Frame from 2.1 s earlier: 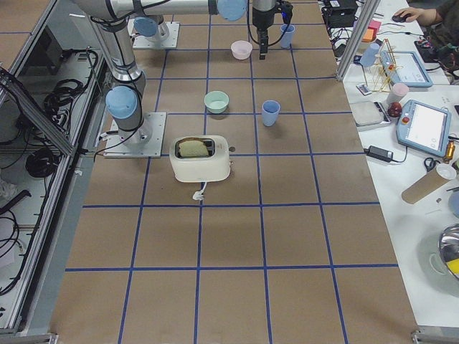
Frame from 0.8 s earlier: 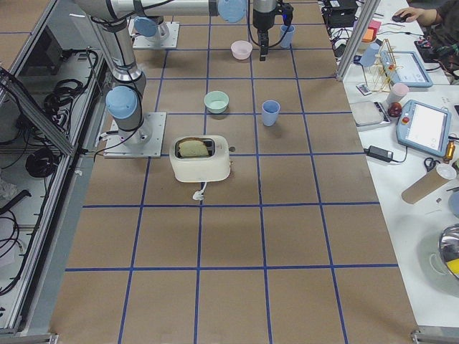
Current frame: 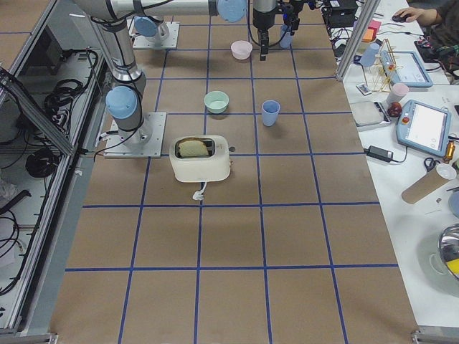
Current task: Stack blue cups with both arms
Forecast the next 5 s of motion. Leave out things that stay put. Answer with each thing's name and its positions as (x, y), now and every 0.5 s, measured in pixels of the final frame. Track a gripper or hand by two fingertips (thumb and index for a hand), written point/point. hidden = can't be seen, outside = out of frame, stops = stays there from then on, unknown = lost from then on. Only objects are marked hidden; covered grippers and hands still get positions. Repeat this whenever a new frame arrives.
blue cup: (287, 36) (286, 39) (286, 43) (280, 57) (275, 70) (275, 70) (275, 70) hidden hidden hidden hidden
robot's left gripper: (289, 24)/(292, 33) (289, 31)/(290, 34) (289, 40)/(289, 40) (282, 60)/(282, 60) (278, 65)/(279, 67) (274, 37)/(279, 48) (263, 4)/(266, 14) outside/(255, 4) outside/(252, 1) stops
robot's right gripper: (261, 46)/(263, 60) (261, 46)/(263, 60) (261, 46)/(263, 60) (261, 46)/(262, 61) (261, 46)/(262, 61) (262, 49)/(264, 63) (271, 71)/(271, 86) (280, 89)/(280, 104) (278, 100)/(277, 115) (272, 107)/(271, 122) (270, 113)/(270, 119)

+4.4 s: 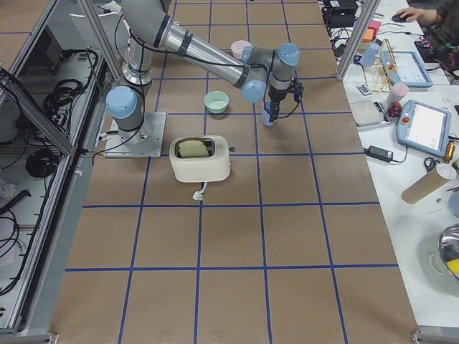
blue cup: (270, 113) (273, 108) (275, 103) (279, 85) (282, 59) (282, 50) (281, 50) (280, 54) (278, 58) (277, 63) (277, 63)
robot's right gripper: (272, 106)/(272, 121) (270, 112)/(269, 120) (273, 111)/(273, 112) (281, 91)/(281, 92) (281, 60)/(281, 60) (280, 50)/(280, 50) (279, 51)/(279, 52) (278, 56)/(277, 56) (277, 59)/(277, 59) (282, 54)/(281, 63) (284, 56)/(285, 69)

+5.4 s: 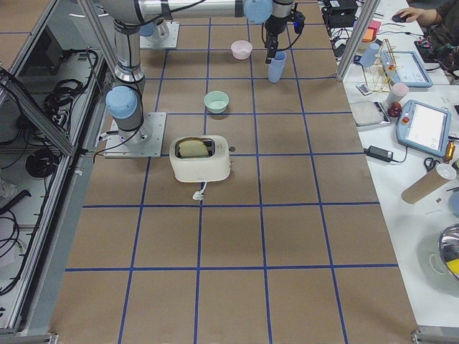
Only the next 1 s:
human hand: (406, 21)/(394, 15) (417, 14)/(406, 10) (427, 8)/(418, 4)
robot's right gripper: (267, 49)/(268, 63) (253, 48)/(254, 62) (256, 47)/(257, 62)

